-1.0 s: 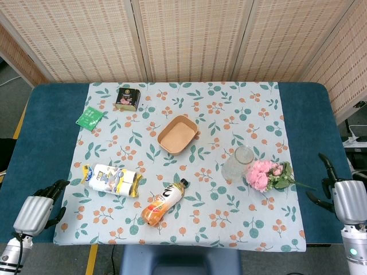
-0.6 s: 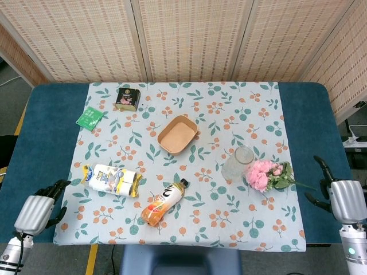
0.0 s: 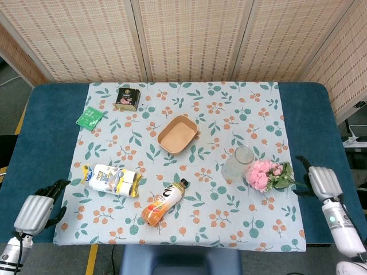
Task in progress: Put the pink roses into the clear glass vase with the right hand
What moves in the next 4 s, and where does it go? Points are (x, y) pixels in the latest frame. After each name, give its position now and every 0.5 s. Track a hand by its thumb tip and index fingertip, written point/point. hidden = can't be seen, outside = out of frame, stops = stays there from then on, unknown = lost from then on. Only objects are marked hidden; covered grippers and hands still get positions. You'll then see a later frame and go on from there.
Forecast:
pink rose bouquet: (272, 176) (271, 176) (271, 174) (260, 185) (241, 177) (226, 155) (228, 148) (239, 142) (237, 147)
right robot hand: (294, 191)/(296, 157) (277, 192)/(278, 165) (276, 184)/(280, 166) (272, 191)/(268, 172) (259, 180)/(251, 158) (244, 162)/(236, 138) (244, 158)/(236, 133) (251, 157)/(247, 131) (248, 166)/(236, 129)

